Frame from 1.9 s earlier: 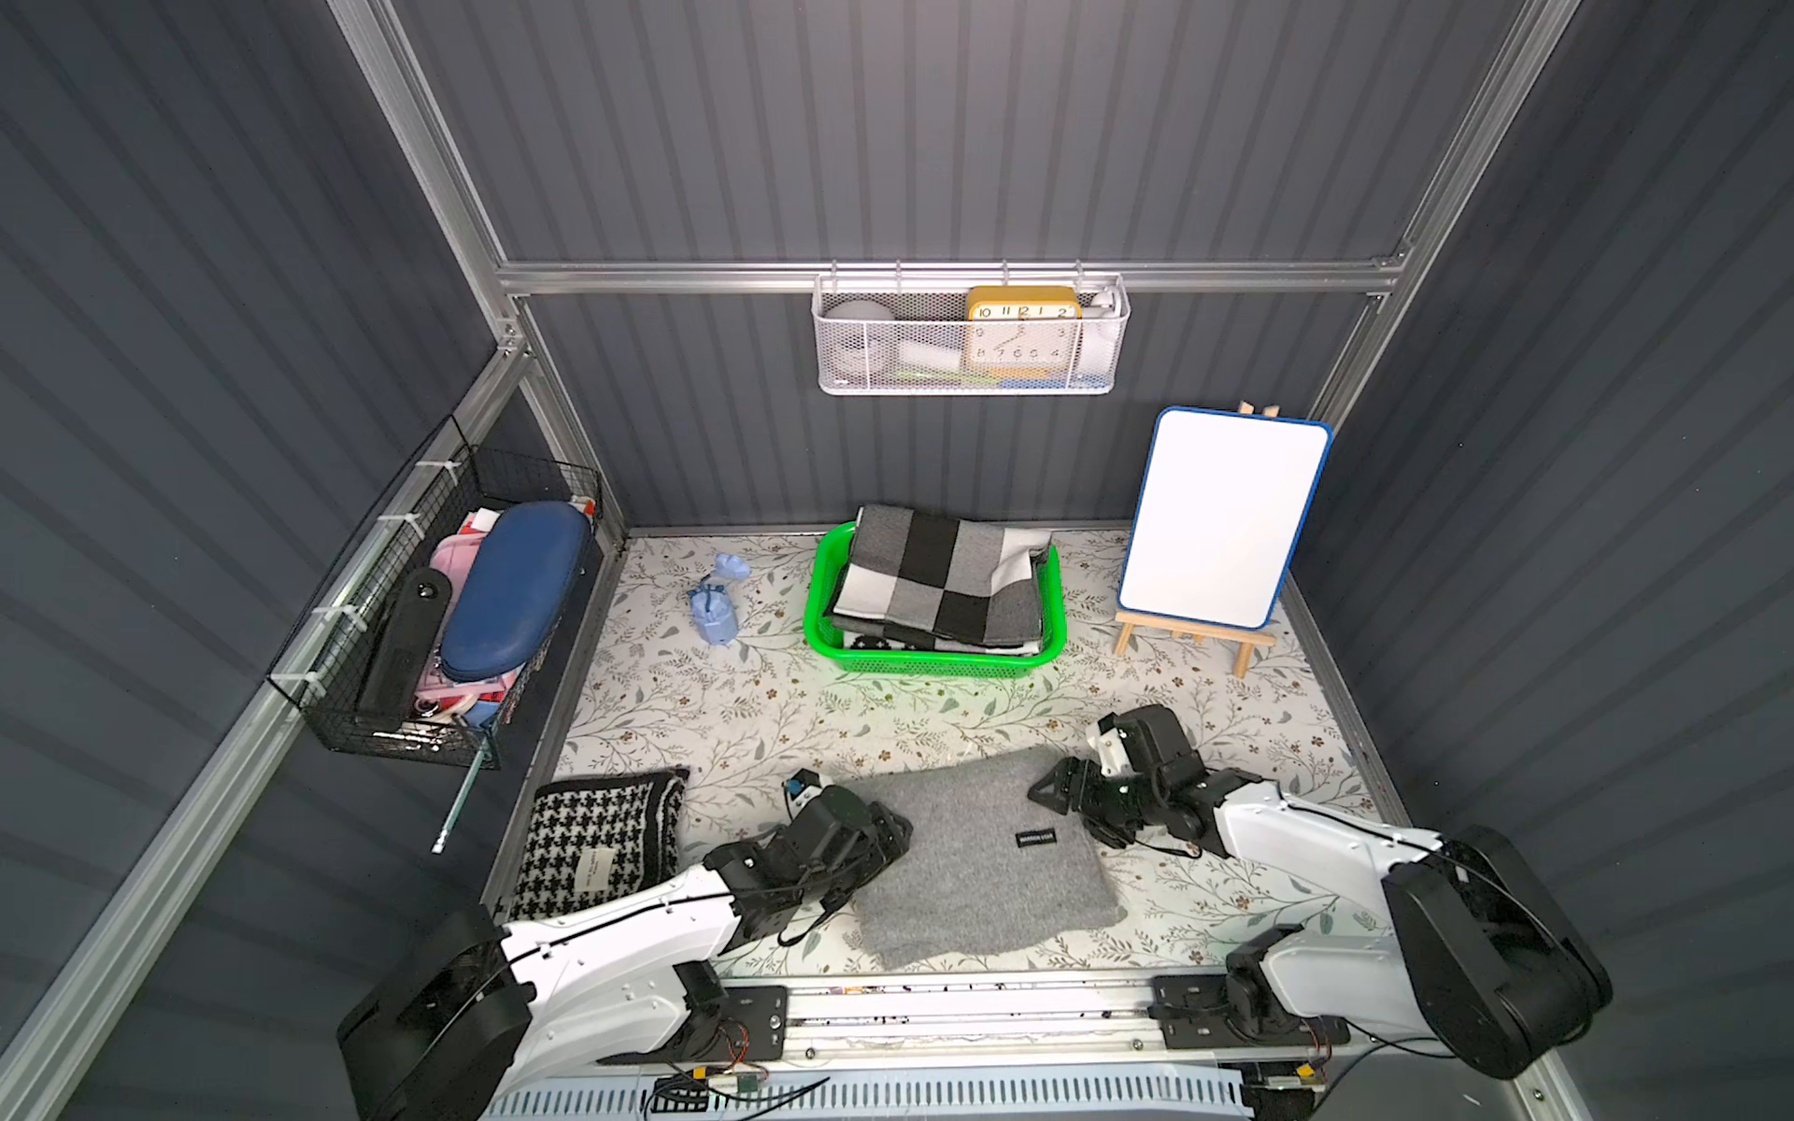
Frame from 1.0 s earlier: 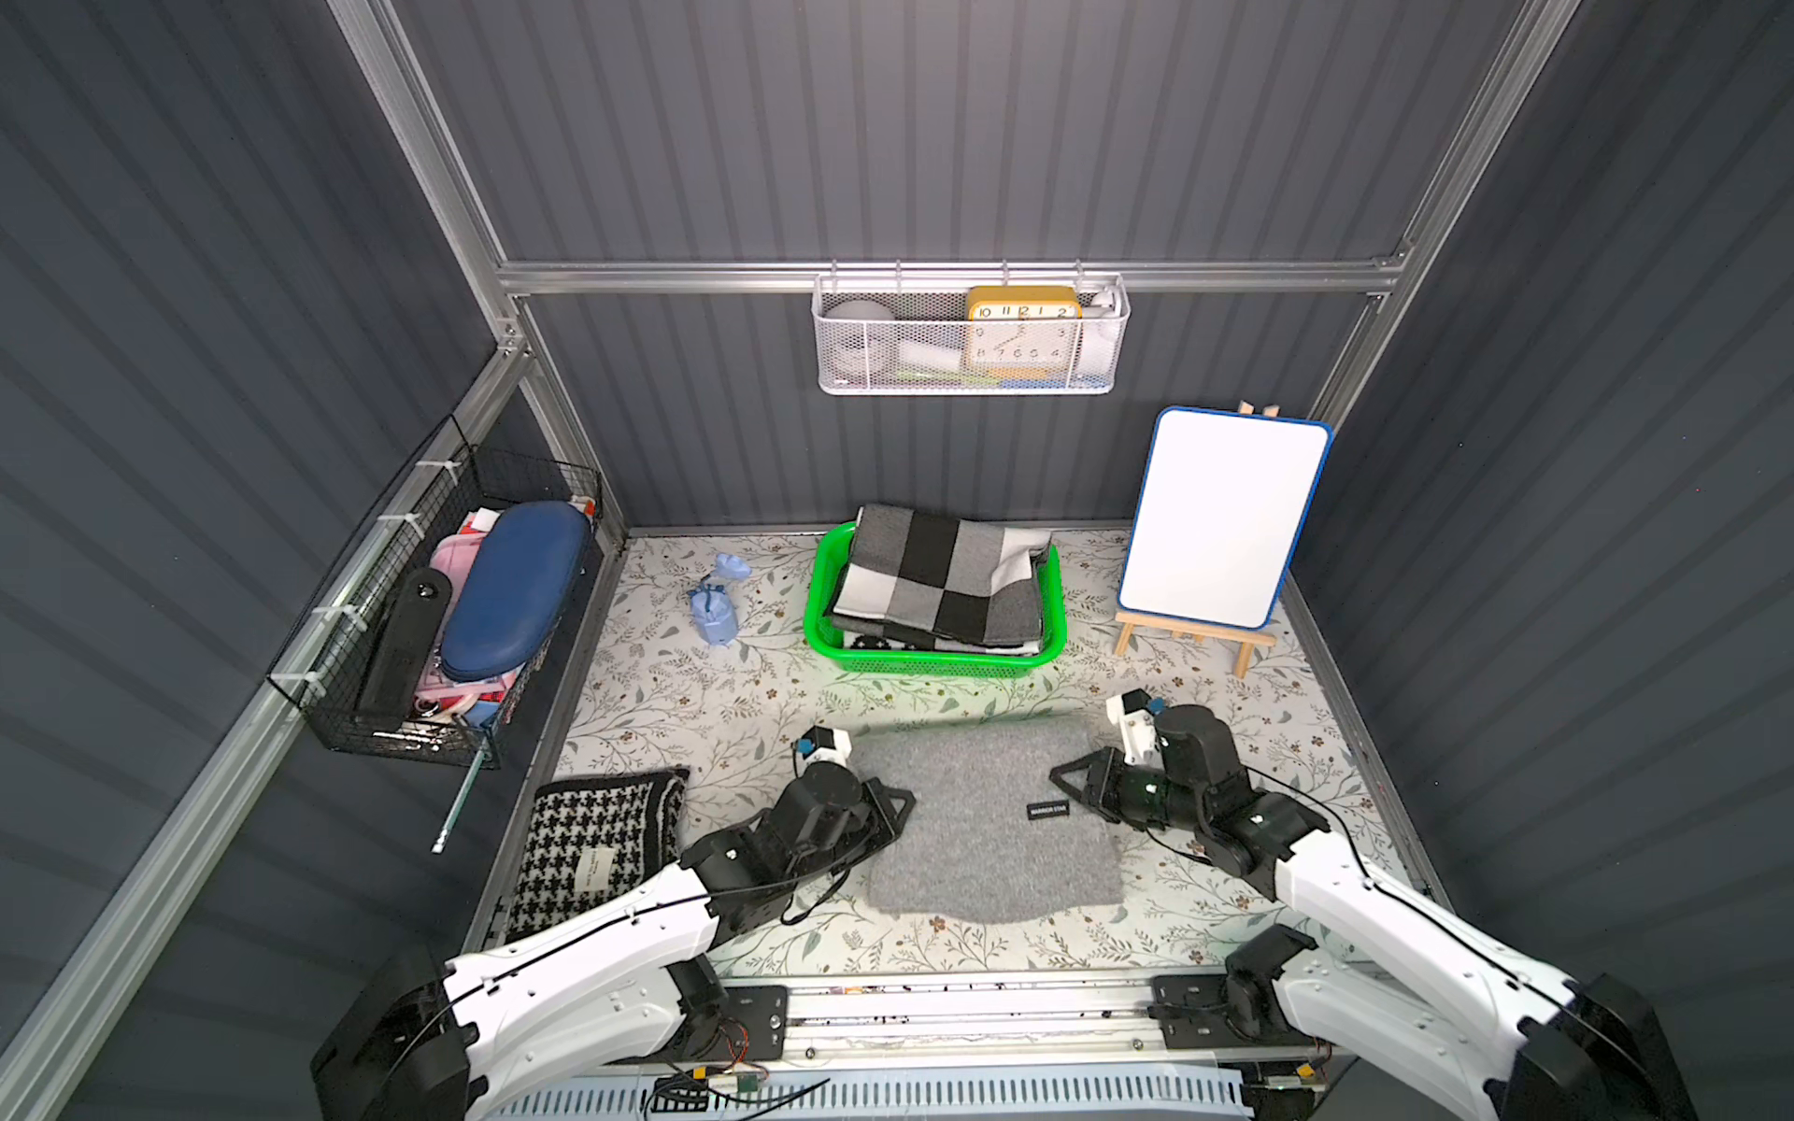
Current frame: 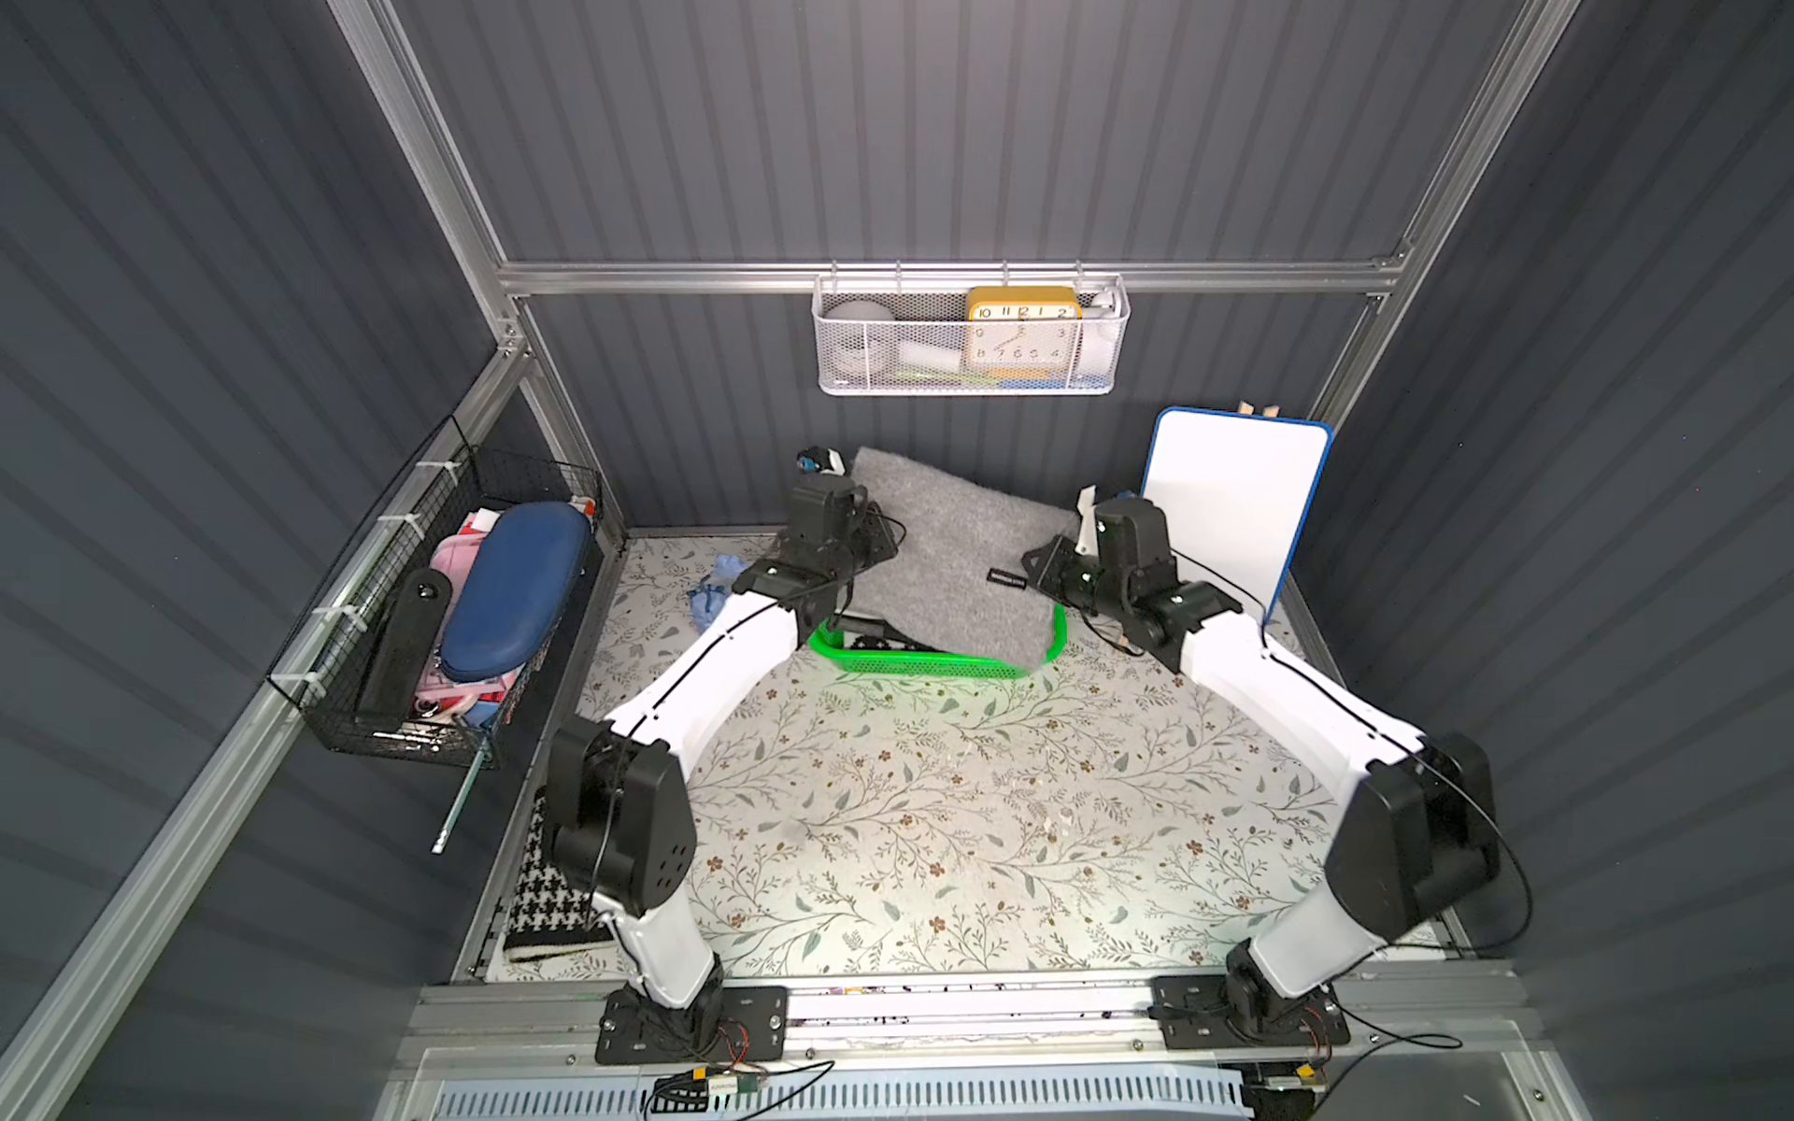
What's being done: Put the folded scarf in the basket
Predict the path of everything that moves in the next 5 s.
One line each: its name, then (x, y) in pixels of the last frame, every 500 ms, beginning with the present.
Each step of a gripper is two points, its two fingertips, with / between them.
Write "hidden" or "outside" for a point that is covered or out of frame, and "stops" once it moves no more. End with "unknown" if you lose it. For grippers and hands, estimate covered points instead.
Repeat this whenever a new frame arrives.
black and white houndstooth scarf: (594, 858) (594, 858) (594, 858) (594, 858) (594, 858) (594, 858) (594, 858) (598, 854) (610, 840) (657, 813) (750, 796)
left gripper: (894, 532)/(894, 544) (899, 523)/(900, 537) (904, 514)/(906, 530) (917, 509)/(916, 531) (927, 559)/(916, 601) (849, 664)/(852, 704) (771, 685)/(787, 720) (714, 697)/(735, 728) (693, 721)/(711, 742) (725, 731)/(737, 745) (818, 740)/(829, 756)
right gripper: (1023, 558)/(1029, 569) (1018, 553)/(1023, 565) (1013, 548)/(1017, 561) (1013, 542)/(1018, 558) (1041, 572)/(1053, 600) (1065, 672)/(1079, 705) (1059, 712)/(1073, 744) (1053, 733)/(1067, 764) stops

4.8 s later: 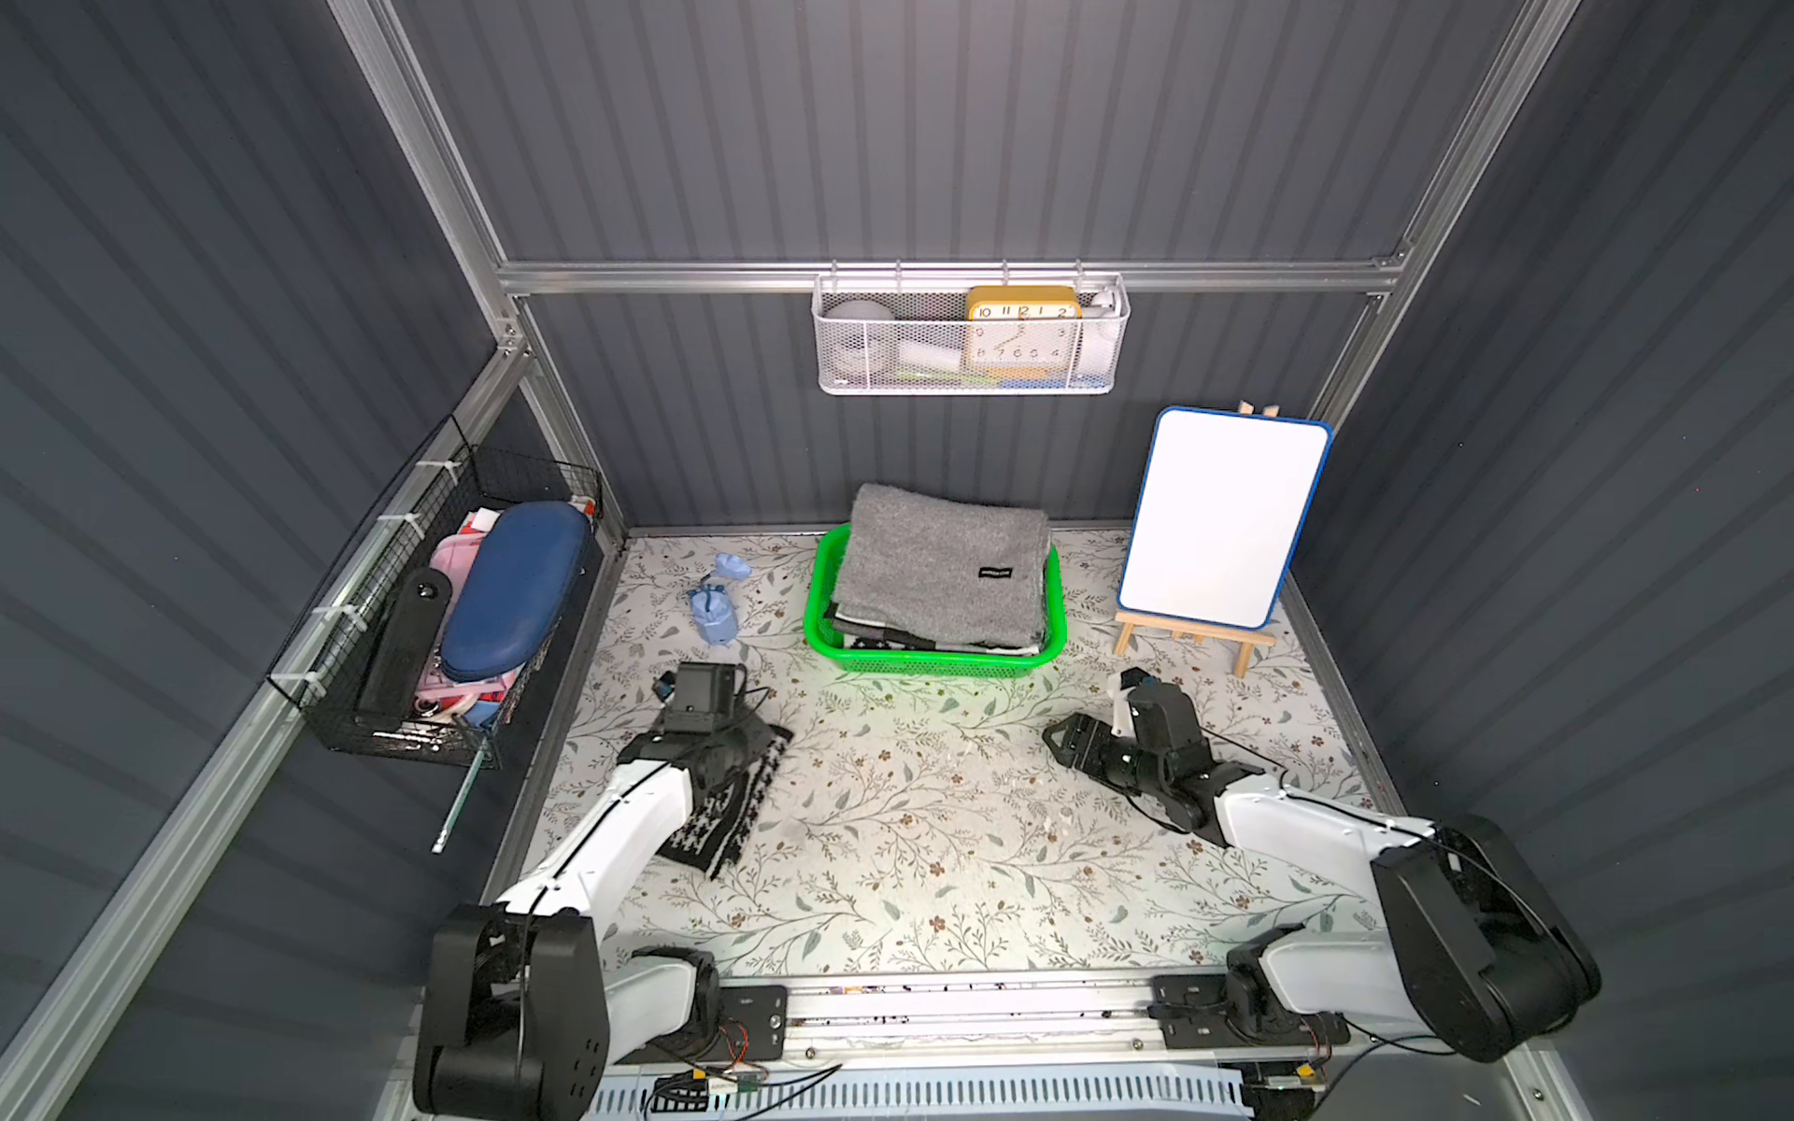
black and white houndstooth scarf: (698, 793) (827, 799) (931, 804) (933, 802) (933, 802) (933, 802) (935, 802) (948, 785) (995, 700) (992, 605) (925, 513)
left gripper: (757, 729)/(768, 740) (910, 757)/(921, 780) (1009, 781)/(1022, 816) (915, 795)/(933, 830) (897, 812)/(911, 840) (897, 797)/(909, 821) (905, 784)/(916, 805) (921, 772)/(932, 792) (917, 752)/(938, 772) (907, 745)/(934, 766) (894, 757)/(922, 779)
right gripper: (1043, 731)/(1062, 762) (1051, 724)/(1067, 756) (1046, 725)/(1058, 758) (1002, 757)/(1007, 792) (993, 769)/(997, 807) (980, 763)/(980, 795) (983, 763)/(981, 788) (1009, 757)/(1009, 773) (1034, 688)/(1035, 703) (1017, 600)/(1020, 614) (956, 499)/(959, 513)

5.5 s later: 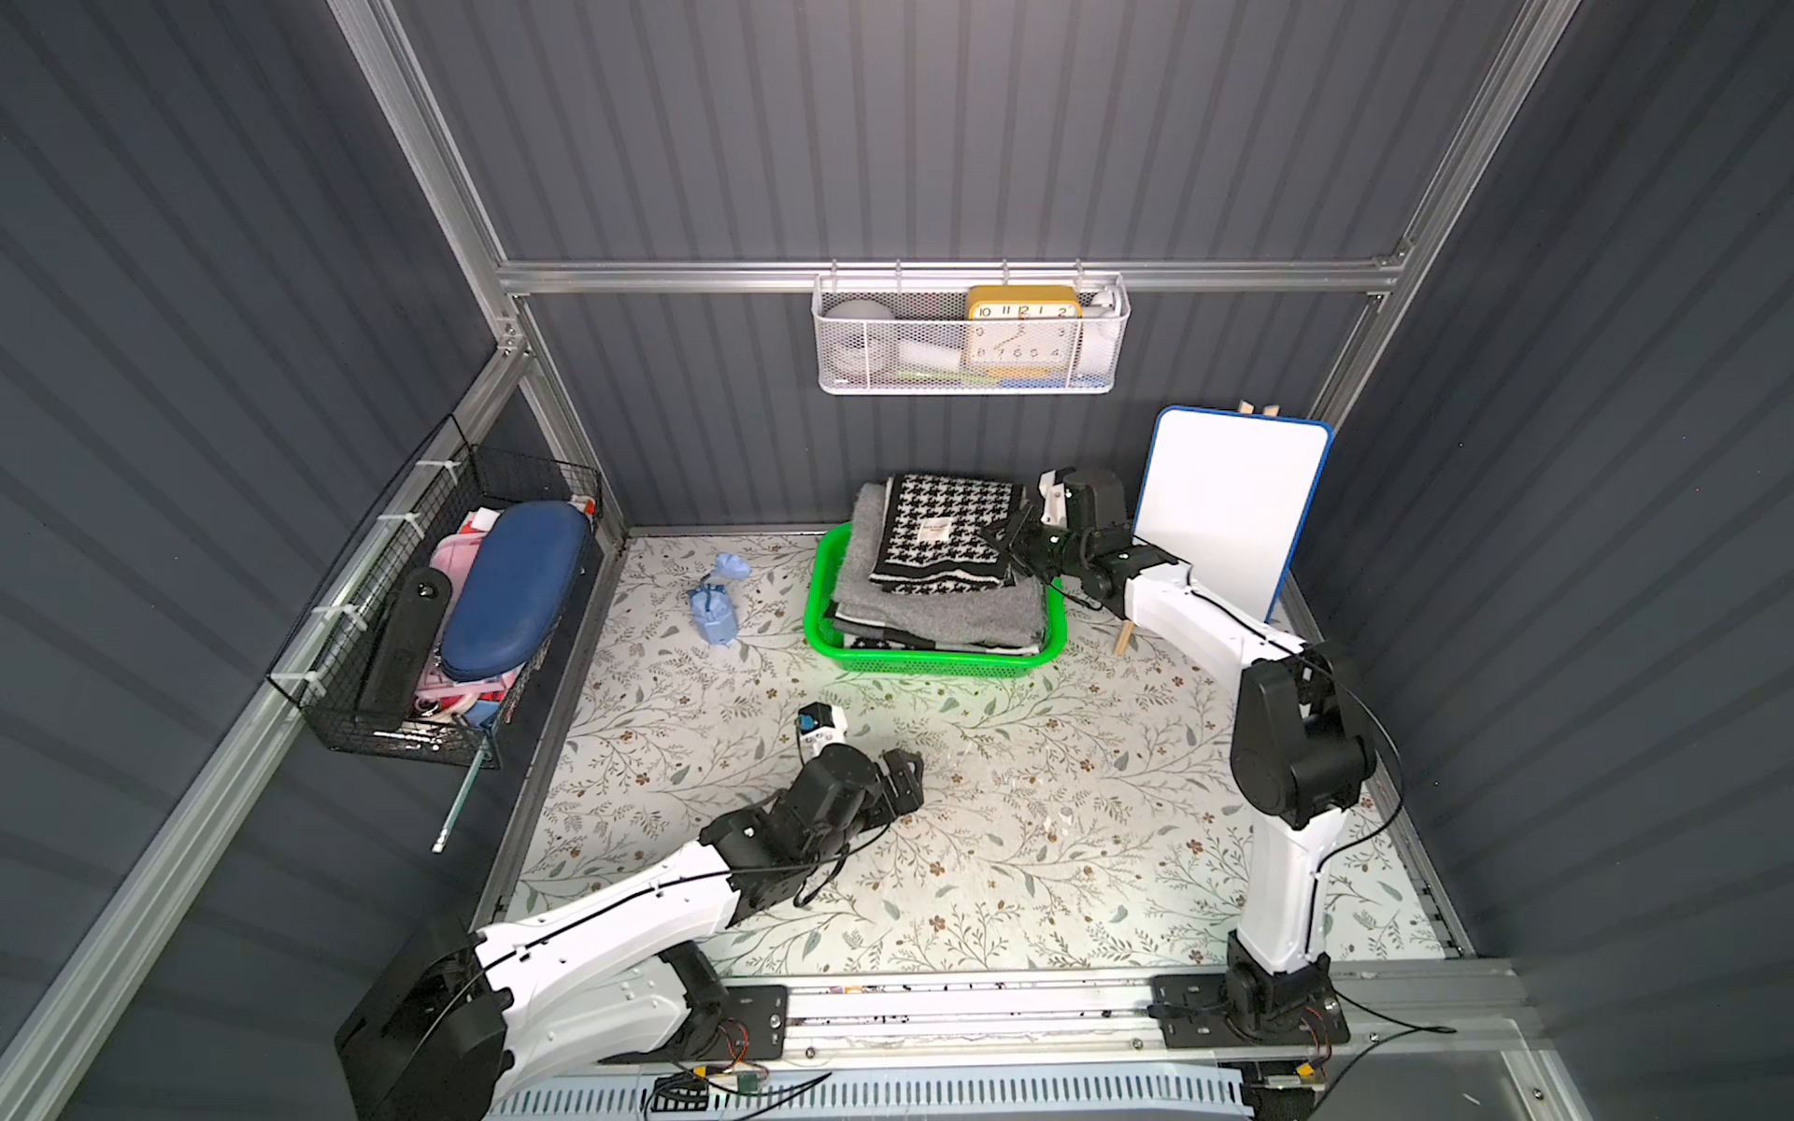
left gripper: (897, 748)/(922, 768) (918, 690)/(947, 700) (913, 652)/(949, 652) (841, 642)/(883, 638) (749, 641)/(798, 638) (678, 653)/(748, 646) (655, 652)/(745, 638) (650, 638)/(745, 626) (657, 636)/(753, 624) stops
right gripper: (1004, 535)/(1009, 552) (1047, 537)/(1058, 566) (1100, 573)/(1109, 613) (1146, 649)/(1144, 696) (1162, 682)/(1151, 731) (1175, 697)/(1159, 744) (1182, 697)/(1167, 740) (1176, 680)/(1165, 720) (1165, 664)/(1156, 703) stops

